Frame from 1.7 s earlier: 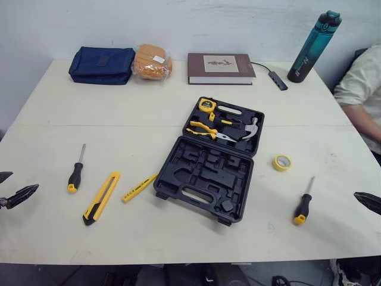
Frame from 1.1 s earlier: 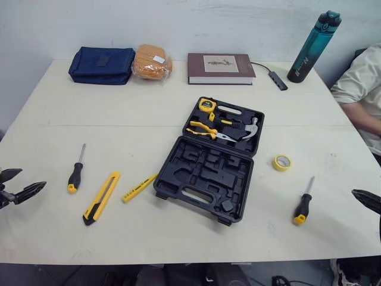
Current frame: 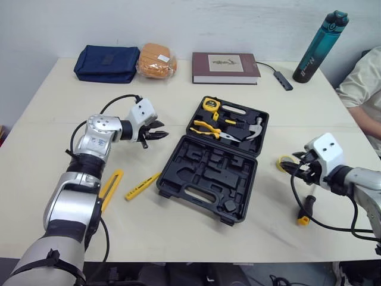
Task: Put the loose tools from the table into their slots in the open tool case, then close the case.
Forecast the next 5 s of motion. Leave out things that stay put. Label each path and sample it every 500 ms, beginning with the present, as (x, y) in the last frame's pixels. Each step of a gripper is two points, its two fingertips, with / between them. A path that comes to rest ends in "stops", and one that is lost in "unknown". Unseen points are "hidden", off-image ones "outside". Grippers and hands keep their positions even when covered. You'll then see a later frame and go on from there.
black tool case: (211, 161) (212, 160) (213, 160) (215, 166) (217, 182) (215, 188) (213, 192) (215, 194) stops
left gripper: (165, 125)/(169, 133) (173, 128)/(176, 134) (181, 131)/(183, 134) (182, 142)/(183, 145) (175, 163)/(175, 167) (171, 173)/(170, 177) (167, 179)/(166, 183) (125, 177)/(131, 187) (66, 178)/(83, 192) (3, 191)/(28, 198) (24, 187)/(51, 192)
right gripper: (292, 154)/(280, 164) (277, 154)/(270, 161) (261, 154)/(259, 158) (260, 159)/(259, 163) (257, 169)/(257, 174) (254, 174)/(254, 179) (252, 178)/(251, 183) (283, 173)/(275, 187) (327, 170)/(309, 191) (370, 174)/(348, 190) (344, 159)/(323, 178)

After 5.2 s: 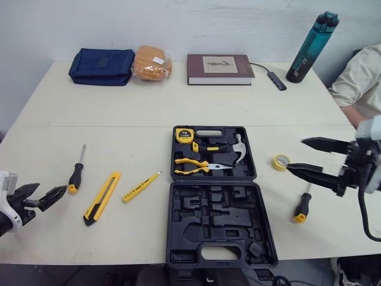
black and yellow flathead screwdriver: (77, 170) (77, 170) (80, 169) (121, 170) (163, 170) (204, 171) (207, 181) (210, 189) stops
left gripper: (40, 184)/(67, 186) (61, 182)/(88, 182) (74, 172)/(92, 173) (117, 171)/(127, 175) (160, 170)/(162, 178) (202, 169)/(197, 180) (203, 178)/(200, 188) (204, 186)/(203, 194) (205, 187)/(204, 195) (207, 188)/(206, 195) (209, 189)/(208, 194)
right gripper: (301, 141)/(286, 166) (221, 140)/(224, 177) (211, 142)/(214, 181) (225, 153)/(225, 189) (239, 163)/(236, 198) (252, 174)/(246, 206) (262, 184)/(254, 215) (270, 192)/(260, 222) (270, 192)/(260, 222) (266, 190)/(255, 220) (261, 187)/(251, 217)

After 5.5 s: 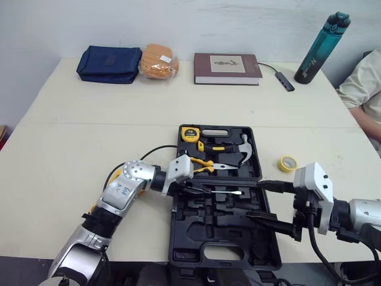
left gripper: (211, 189)/(210, 193) (211, 189)/(210, 193) (210, 191)/(209, 194) (183, 189)/(182, 201) (92, 174)/(105, 187) (54, 166)/(72, 179) (100, 153)/(111, 174) (164, 150)/(164, 181) (203, 156)/(197, 194) (213, 156)/(206, 195) (210, 154)/(205, 193)
right gripper: (256, 185)/(246, 214) (255, 187)/(245, 217) (255, 188)/(245, 216) (281, 187)/(266, 212) (352, 203)/(330, 221) (380, 208)/(354, 222) (351, 203)/(322, 213) (325, 202)/(296, 204) (317, 201)/(292, 201) (312, 202)/(297, 203) (309, 202)/(301, 204)

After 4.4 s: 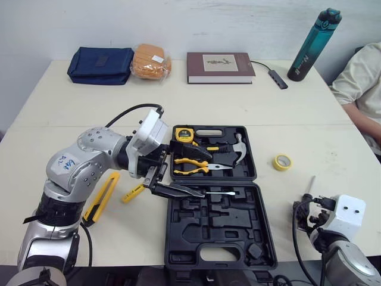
black and yellow Phillips screwdriver: (305, 202) (312, 200) (280, 199) (249, 197) (229, 197) (228, 200) (227, 203) stops
left gripper: (213, 157)/(205, 196) (213, 151)/(208, 191) (198, 163)/(192, 202) (182, 175)/(177, 214) (173, 182)/(168, 220) (175, 181)/(170, 219) (177, 181)/(172, 218) (179, 180)/(174, 218) (182, 179)/(177, 217) (184, 177)/(178, 216) (179, 173)/(178, 208)
right gripper: (312, 201)/(295, 203) (314, 203)/(307, 204) (285, 198)/(280, 204) (257, 193)/(254, 204) (238, 190)/(238, 206) (236, 187)/(236, 210) (234, 185)/(235, 214) (230, 188)/(230, 213) (223, 195)/(224, 206) (221, 199)/(221, 204) (225, 196)/(225, 203)

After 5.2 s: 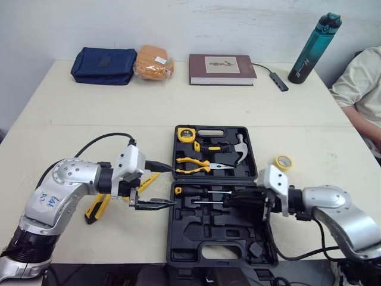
yellow voltage tester pen: (142, 187) (142, 187) (142, 187) (142, 187) (142, 187) (142, 187) (142, 187) (142, 187) (146, 188) (168, 192) (191, 210)
left gripper: (175, 170)/(177, 203) (96, 173)/(111, 192) (35, 180)/(58, 192) (52, 176)/(72, 191) (112, 176)/(124, 198) (128, 180)/(141, 201) (136, 180)/(149, 199) (139, 181)/(148, 194) (141, 187)/(145, 193) (165, 188)/(166, 197) (189, 207)/(188, 216)
right gripper: (227, 194)/(228, 202) (311, 176)/(294, 198) (361, 181)/(346, 199) (346, 169)/(328, 188) (271, 157)/(261, 188) (240, 162)/(236, 200) (225, 163)/(226, 205) (224, 163)/(226, 204) (224, 164)/(226, 205) (229, 181)/(230, 222) (235, 197)/(237, 236)

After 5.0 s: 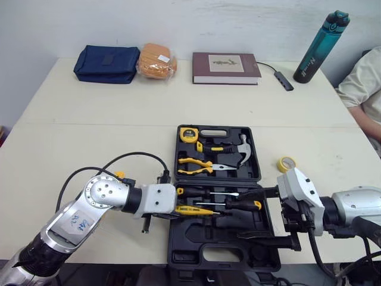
yellow voltage tester pen: (191, 210) (204, 212) stops
left gripper: (189, 207)/(188, 216) (198, 209)/(196, 217) (200, 208)/(198, 219) (201, 207)/(200, 221) (203, 207)/(202, 220) (204, 207)/(203, 215) (205, 208)/(204, 212) (202, 208)/(202, 212) (203, 209)/(202, 213) (199, 209)/(198, 213) (195, 210)/(194, 213)
right gripper: (235, 197)/(237, 236) (239, 201)/(240, 241) (240, 200)/(240, 239) (241, 199)/(240, 236) (242, 197)/(240, 233) (242, 195)/(239, 231) (242, 194)/(239, 230) (242, 194)/(238, 229) stops

